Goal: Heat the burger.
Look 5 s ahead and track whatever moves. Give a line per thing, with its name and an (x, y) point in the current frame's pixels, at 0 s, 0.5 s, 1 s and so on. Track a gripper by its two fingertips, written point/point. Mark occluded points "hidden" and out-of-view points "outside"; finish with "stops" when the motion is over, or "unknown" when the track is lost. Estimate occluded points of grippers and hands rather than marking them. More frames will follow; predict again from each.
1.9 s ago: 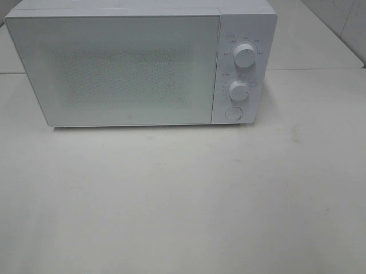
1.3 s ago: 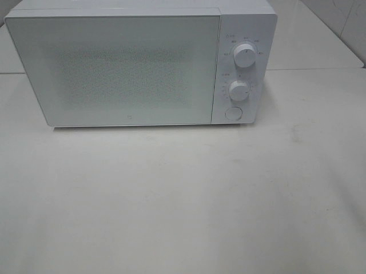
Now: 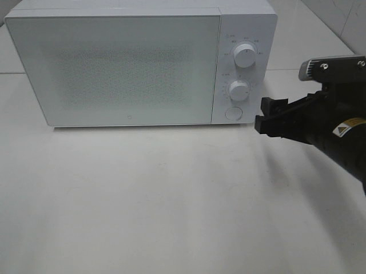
black robot gripper: (266, 102)/(273, 102) (240, 116)/(247, 117) (232, 122)/(237, 125) (237, 123)/(240, 128) (244, 125)/(245, 130) (237, 128)/(237, 133) (231, 115)/(231, 119) (232, 110)/(232, 115) (232, 110)/(232, 114) (230, 110)/(230, 115) (229, 111)/(229, 115)

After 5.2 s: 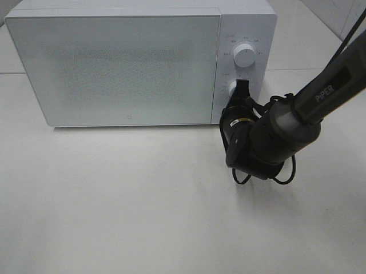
white microwave door: (120, 69) (117, 86) (106, 101) (89, 115) (79, 123) stops
black robot gripper: (229, 111)/(229, 115) (229, 110)/(229, 114) (232, 110)/(232, 115) (237, 110)/(237, 115) (241, 117)/(241, 122) (241, 133)/(243, 138) (244, 149)/(246, 153) (249, 165)/(252, 166) (255, 163)/(258, 165) (264, 136)/(272, 146) (259, 116)/(273, 135)

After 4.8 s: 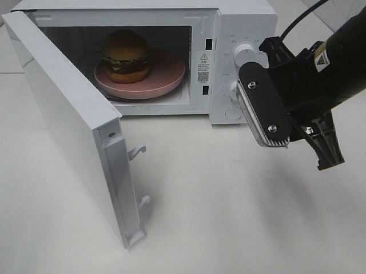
black robot gripper: (271, 120)/(285, 139) (242, 110)/(254, 129) (213, 100)/(223, 119) (184, 90)/(192, 108) (166, 88)/(174, 108) (155, 87)/(162, 109) (148, 87)/(153, 110) (147, 84)/(152, 105) (147, 88)/(151, 108) (147, 95)/(149, 104) (146, 96)/(148, 102)

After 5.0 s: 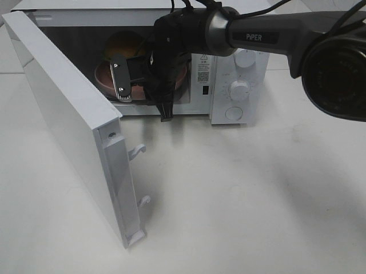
pink plate: (141, 75) (142, 70) (141, 79) (136, 79) (138, 87) (146, 96) (161, 100) (178, 106) (204, 120) (243, 123) (290, 114)
burger: (128, 58) (132, 53) (130, 61) (124, 59) (121, 68) (129, 77) (146, 78) (164, 81) (186, 90) (223, 86) (269, 74)
black robot gripper: (146, 96)/(148, 102) (149, 87)/(151, 92) (153, 98)/(155, 103) (157, 96)/(158, 102) (159, 106)/(161, 111) (171, 114)/(173, 120) (189, 118)/(192, 125) (210, 127)/(213, 134) (234, 147)/(240, 158) (271, 154)/(277, 168) (314, 146)/(319, 161)

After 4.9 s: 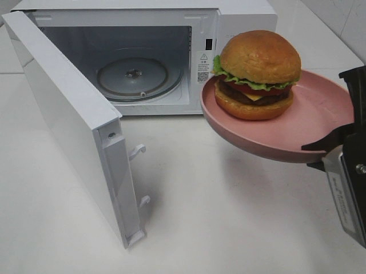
pink plate: (278, 115) (335, 107) (365, 94) hidden hidden (365, 184) stops
burger: (257, 75) (316, 69) (365, 59) hidden hidden hidden hidden hidden hidden hidden hidden
black robot gripper: (302, 148)/(307, 163) (360, 136)/(364, 151) (365, 120)/(365, 134) (365, 143)/(365, 154) (364, 171)/(363, 181) (353, 186)/(350, 193) (344, 184)/(339, 191) (347, 182)/(334, 192) (347, 177)/(332, 189) (353, 179)/(336, 193) (365, 188)/(349, 204)

